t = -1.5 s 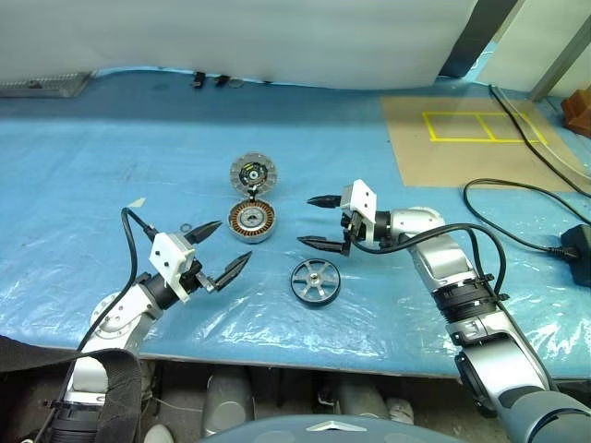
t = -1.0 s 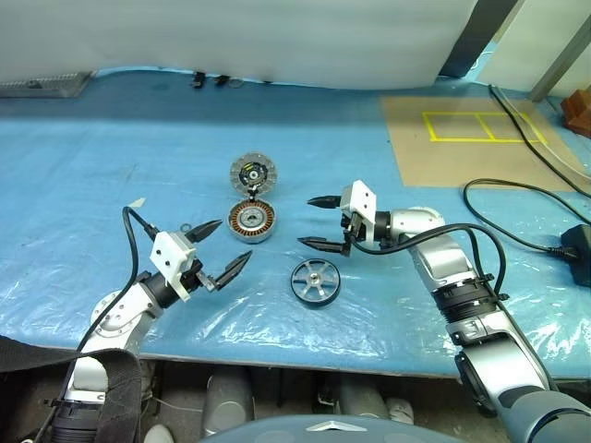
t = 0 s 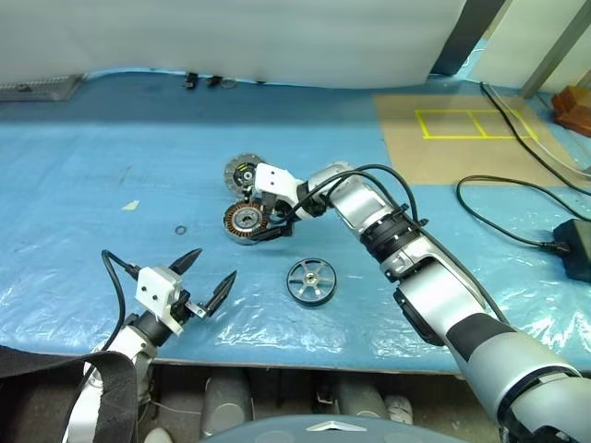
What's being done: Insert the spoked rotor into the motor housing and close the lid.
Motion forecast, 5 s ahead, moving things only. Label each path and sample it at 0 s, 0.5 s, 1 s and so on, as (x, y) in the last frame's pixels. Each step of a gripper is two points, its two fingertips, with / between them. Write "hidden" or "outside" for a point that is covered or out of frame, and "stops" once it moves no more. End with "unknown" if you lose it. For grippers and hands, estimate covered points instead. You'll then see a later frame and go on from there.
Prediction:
motor housing with copper coils: (248, 221) (248, 221) (248, 221) (248, 232) (246, 242) (244, 253) stops
round grey motor lid: (248, 175) (248, 176) (248, 176) (246, 185) (242, 194) (239, 203) stops
left gripper: (201, 248)/(236, 270) (198, 249)/(234, 270) (195, 249)/(232, 270) (185, 257)/(223, 275) (183, 252)/(221, 270) (181, 247)/(218, 266) (169, 233)/(207, 248) (152, 218)/(189, 226) (158, 223)/(195, 230) (162, 223)/(193, 229) (167, 222)/(187, 226)
right gripper: (251, 202)/(248, 238) (251, 205)/(248, 239) (251, 208)/(249, 241) (253, 220)/(250, 251) (247, 223)/(244, 256) (241, 227)/(239, 262) (267, 208)/(263, 237) (288, 213)/(283, 236) (293, 215)/(287, 237) (292, 216)/(286, 239) (289, 218)/(283, 241)

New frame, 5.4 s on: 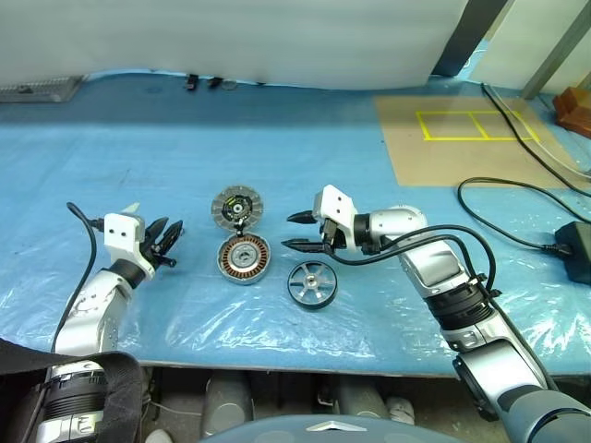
small metal washer: (182, 231) (182, 231) (181, 231) (186, 234) (217, 245) (240, 251) stops
left gripper: (168, 217)/(182, 221) (174, 225)/(186, 227) (175, 227)/(185, 229) (182, 232)/(190, 234) (214, 240)/(221, 248) (236, 246)/(243, 256) stops
right gripper: (286, 220)/(281, 243) (287, 218)/(282, 241) (288, 218)/(283, 241) (289, 220)/(284, 243) (290, 226)/(285, 249) (291, 229)/(288, 252) stops

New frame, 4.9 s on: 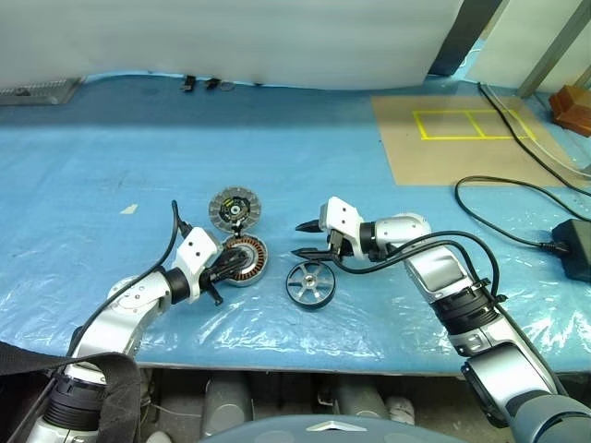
left gripper: (240, 249)/(248, 258) (232, 244)/(246, 257) (229, 241)/(237, 249) (231, 240)/(234, 243) (236, 240)/(239, 243) (238, 242)/(241, 245) (240, 248)/(243, 250) (243, 249)/(246, 252) (244, 248)/(246, 251) (239, 245)/(242, 248) (235, 259)/(238, 262)
right gripper: (295, 229)/(291, 252) (295, 229)/(292, 252) (295, 229)/(292, 252) (295, 230)/(291, 253) (295, 231)/(292, 253) (295, 231)/(292, 253) (295, 231)/(292, 254) (295, 233)/(292, 256) (295, 234)/(292, 258) (295, 234)/(292, 258) (304, 247)/(305, 271)

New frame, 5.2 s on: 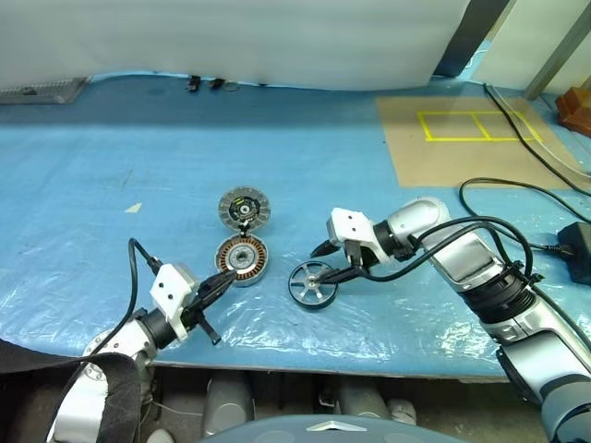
spoked rotor: (312, 282) (312, 282) (312, 282) (310, 283) (310, 283) (310, 283) (310, 283) (313, 285) (307, 281) (265, 246) (253, 245)
left gripper: (234, 269)/(236, 272) (243, 265)/(246, 268) (246, 265)/(248, 268) (245, 265)/(248, 268) (245, 266)/(248, 269) (245, 267)/(248, 269) (245, 269)/(248, 271) (249, 270)/(252, 273) (241, 263)/(244, 266) (217, 264)/(220, 267) (216, 264)/(219, 267)
right gripper: (310, 256)/(314, 281) (317, 266)/(321, 292) (314, 266)/(319, 292) (311, 263)/(316, 289) (311, 256)/(314, 281) (308, 253)/(306, 276) (313, 263)/(309, 281) (313, 274)/(307, 292) (309, 272)/(304, 285) (268, 234)/(266, 252) (258, 233)/(255, 251)

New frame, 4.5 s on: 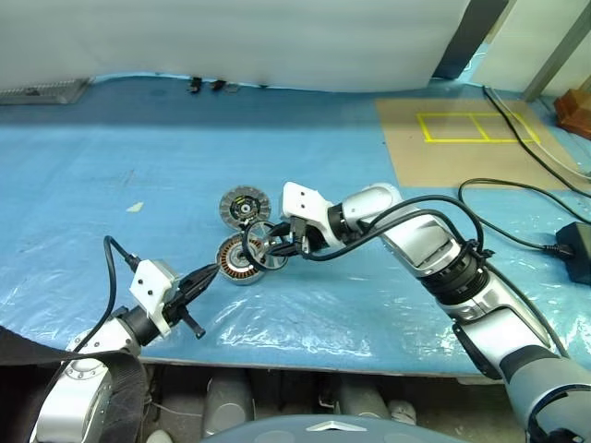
spoked rotor: (265, 246) (253, 245) (242, 244) (239, 245) (237, 246) (235, 253) stops
right gripper: (268, 234)/(266, 252) (258, 233)/(255, 251) (248, 232)/(244, 250) (245, 233)/(242, 251) (244, 236)/(240, 253) (233, 242)/(227, 272) (219, 221)/(215, 236) (232, 230)/(229, 240) (246, 239)/(244, 244) (285, 220)/(285, 223) (259, 179)/(259, 183)

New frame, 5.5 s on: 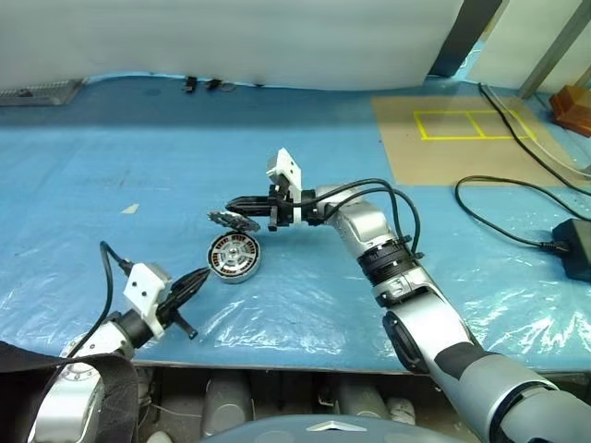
round grey motor lid: (234, 221) (231, 249) (232, 251) (232, 252) (233, 254) (236, 256) (234, 256) (237, 255) (239, 254) stops
left gripper: (208, 268)/(211, 270) (186, 264)/(188, 267) (196, 264)/(199, 267) (199, 267)/(201, 269) (198, 270)/(201, 273) (202, 266)/(204, 269) (206, 267)/(209, 269) (216, 246)/(219, 249) (234, 237)/(237, 241) (246, 239)/(248, 243) (249, 240)/(252, 244)
right gripper: (226, 204)/(225, 208) (226, 246)/(224, 251) (229, 234)/(223, 262) (228, 230)/(217, 264) (226, 235)/(220, 265) (227, 238)/(224, 269) (225, 237)/(221, 269) (227, 237)/(223, 269) (229, 236)/(224, 268) (232, 236)/(227, 267) (239, 230)/(229, 267)

